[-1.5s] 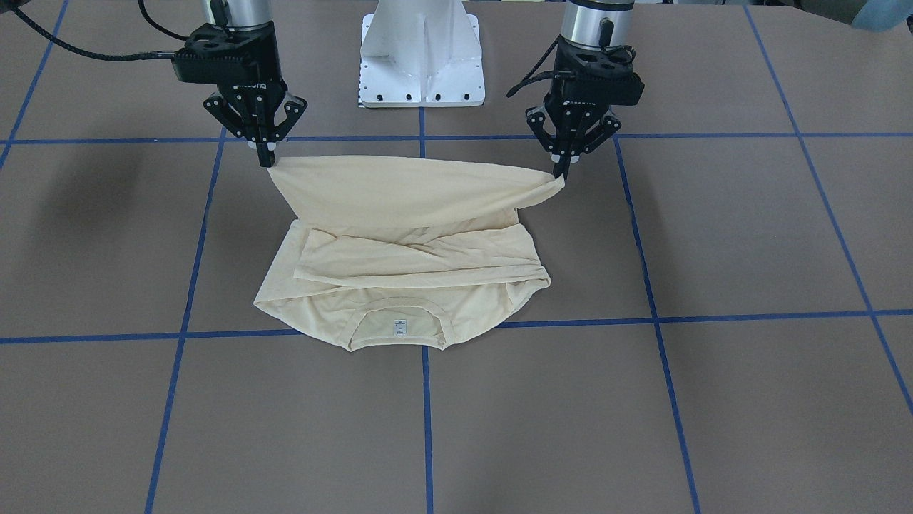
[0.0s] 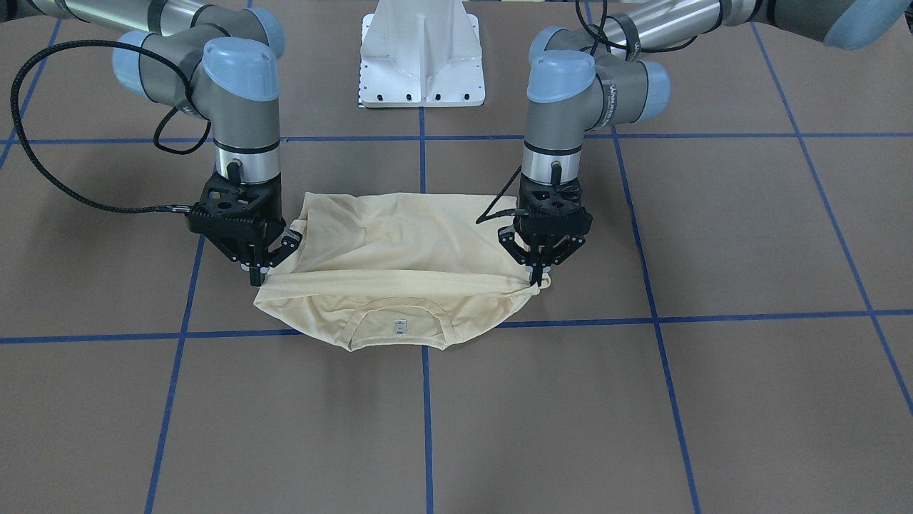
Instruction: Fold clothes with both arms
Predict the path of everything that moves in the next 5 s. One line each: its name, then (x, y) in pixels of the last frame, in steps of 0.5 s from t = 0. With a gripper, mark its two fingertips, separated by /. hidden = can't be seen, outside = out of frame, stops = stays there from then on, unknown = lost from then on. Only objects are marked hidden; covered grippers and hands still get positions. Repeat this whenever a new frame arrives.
cream T-shirt: (404, 266) (404, 266) (404, 266) (404, 266) (404, 266) (404, 266) (404, 266) (422, 276) (466, 302) (510, 327) (519, 341)
robot's left gripper: (536, 283)/(536, 283) (530, 286)/(528, 286) (549, 266)/(506, 257) (554, 231)/(506, 219) (521, 207)/(487, 198) (517, 208)/(491, 201) (516, 211)/(497, 206) (517, 216)/(517, 216) (596, 289)/(595, 289) (615, 412)/(614, 412) (663, 426)/(631, 415)
robot's right gripper: (258, 282)/(258, 282) (269, 291)/(257, 289) (289, 267)/(231, 265) (286, 263)/(225, 262) (285, 263)/(224, 262) (285, 263)/(224, 262) (284, 264)/(223, 262) (284, 264)/(223, 263) (285, 264)/(225, 263) (292, 259)/(232, 259) (324, 252)/(265, 252)

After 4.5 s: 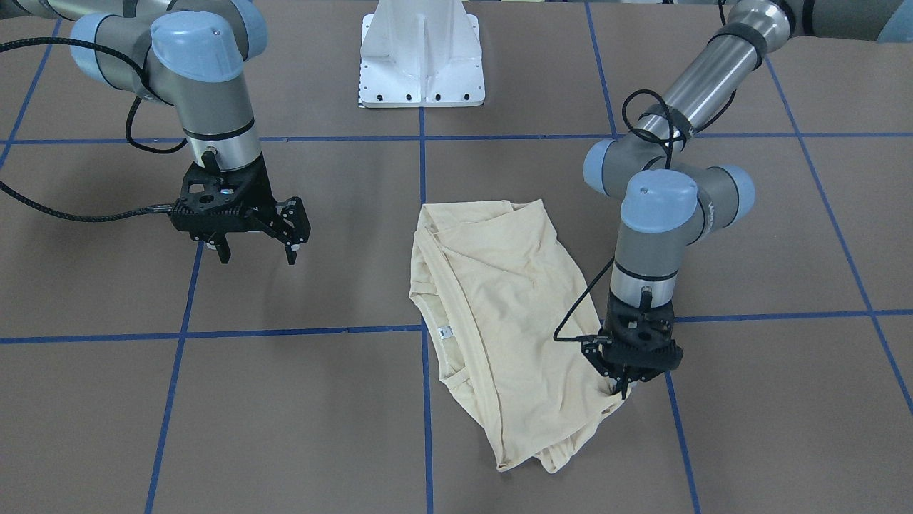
cream T-shirt: (512, 328) (520, 341) (526, 353) (526, 353) (526, 353) (526, 353) (519, 348) (491, 331) (462, 314) (438, 298) (427, 288)
robot's left gripper: (614, 415)/(614, 415) (667, 424)/(632, 412) (700, 380)/(638, 355) (700, 373)/(638, 349) (700, 371)/(639, 348) (700, 371)/(638, 348) (699, 370)/(638, 348) (699, 371)/(638, 348) (693, 368)/(632, 346) stops
robot's right gripper: (293, 259)/(232, 259) (326, 252)/(268, 251) (424, 270)/(372, 262) (441, 297)/(416, 291) (439, 301)/(419, 297) (441, 295)/(424, 291) (435, 294)/(426, 292) (425, 291)/(424, 291) (377, 256)/(377, 256) (343, 217)/(342, 217) (353, 213)/(339, 212)

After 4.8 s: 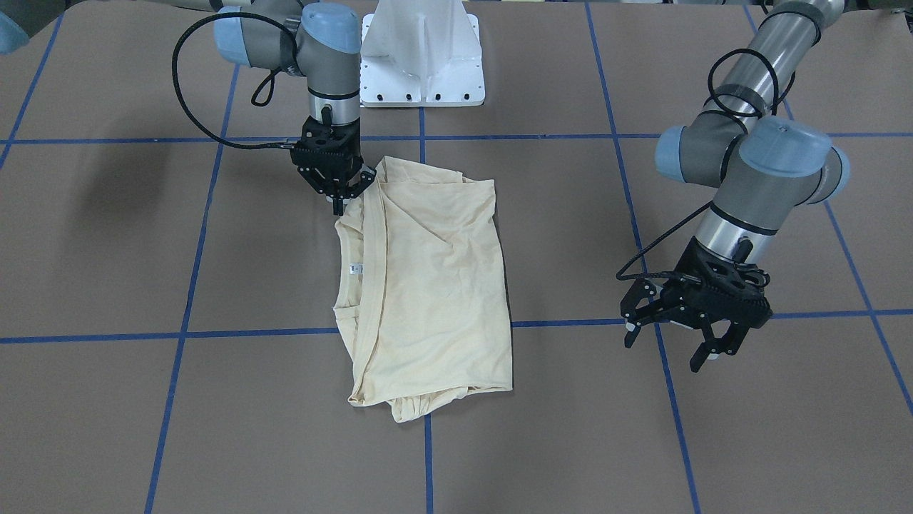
cream T-shirt: (427, 288) (427, 288) (427, 288) (427, 288) (427, 288) (426, 288) (420, 282) (413, 276) stops
robot's left gripper: (689, 366)/(629, 344) (689, 367)/(629, 344) (689, 366)/(629, 344) (689, 367)/(629, 345) (689, 367)/(629, 345) (689, 367)/(629, 345) (685, 365)/(626, 343) (685, 365)/(626, 343) (682, 364)/(623, 342) (596, 301)/(546, 277) (528, 213)/(484, 199)
robot's right gripper: (340, 214)/(339, 214) (381, 207)/(349, 203) (396, 192)/(349, 187) (388, 179)/(354, 179) (378, 179)/(359, 180) (361, 186)/(360, 186) (336, 184)/(335, 184) (340, 165)/(339, 165) (352, 172)/(328, 170) (357, 191)/(304, 190) (349, 195)/(293, 195)

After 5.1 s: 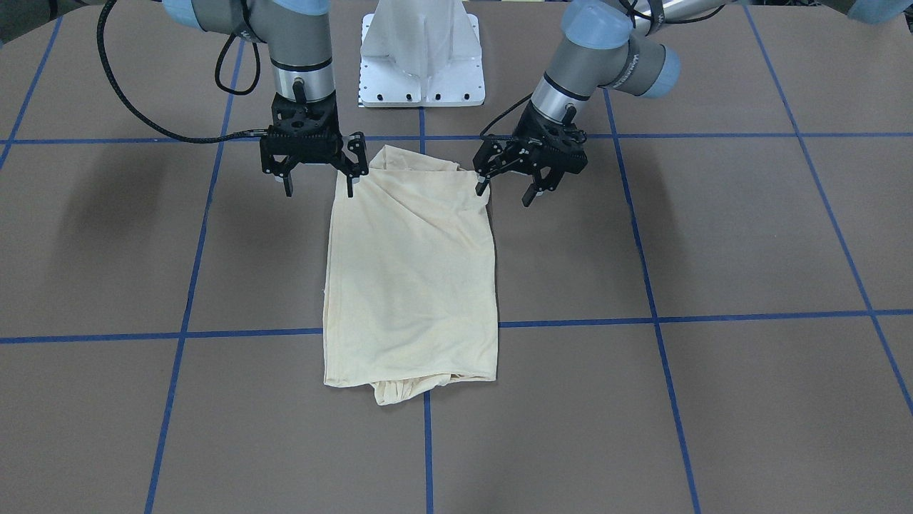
robot's left gripper: (524, 205)/(481, 194) (504, 181)/(469, 179) (487, 174)/(464, 172) (486, 176)/(462, 174) (489, 177)/(465, 175) (490, 177)/(466, 176) (478, 178)/(475, 177) (473, 166)/(472, 166) (472, 157)/(471, 157) stops
robot's right gripper: (348, 195)/(293, 195) (346, 196)/(291, 195) (343, 197)/(288, 196) (342, 198)/(287, 197) (342, 198)/(287, 197) (342, 198)/(287, 196) (342, 198)/(287, 196) (346, 195)/(293, 192) (363, 184)/(316, 177) (382, 180)/(350, 173) (385, 178)/(355, 170)

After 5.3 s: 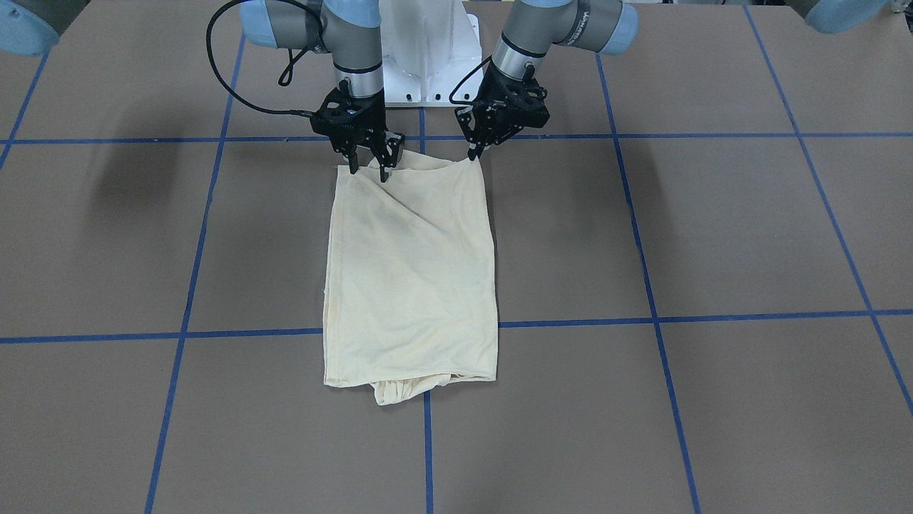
cream T-shirt: (411, 273) (411, 273) (411, 273) (411, 273) (411, 273) (411, 271) (406, 245) (400, 210) (394, 186) (394, 205) (395, 224)
robot's left gripper: (473, 159)/(472, 159) (472, 159)/(472, 159) (472, 158)/(471, 158) (472, 158)/(471, 158) (471, 158)/(470, 158) (471, 158)/(470, 158) (466, 151)/(465, 151) (453, 94)/(452, 94) (458, 82)/(457, 82) (459, 139)/(458, 139) (477, 177)/(476, 177)
robot's right gripper: (383, 180)/(355, 173) (385, 176)/(358, 168) (385, 173)/(360, 166) (384, 173)/(361, 167) (378, 173)/(368, 169) (375, 171)/(373, 171) (375, 151)/(374, 150) (369, 74)/(368, 74) (360, 83)/(359, 83) (368, 146)/(366, 146) (364, 173)/(362, 173)

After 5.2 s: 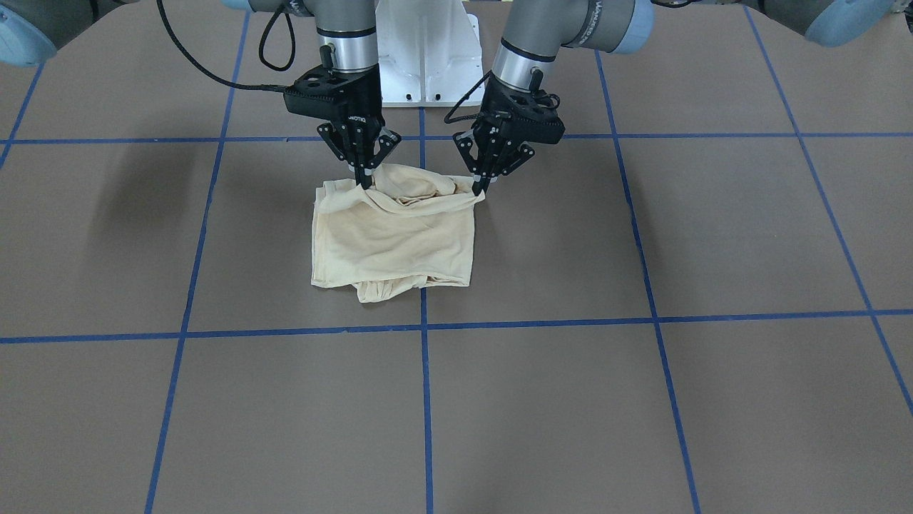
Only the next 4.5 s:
robot's left gripper: (479, 193)/(478, 193) (477, 234)/(476, 234) (479, 253)/(478, 253) (475, 262)/(472, 263) (522, 258)/(479, 251) (570, 247)/(516, 232) stops
robot's right gripper: (364, 188)/(363, 187) (356, 220)/(355, 219) (347, 238)/(345, 238) (352, 246)/(347, 245) (390, 240)/(344, 229) (404, 229)/(361, 221) (398, 244)/(376, 238) (385, 303)/(369, 299) (388, 343)/(359, 337) (381, 323)/(326, 314)

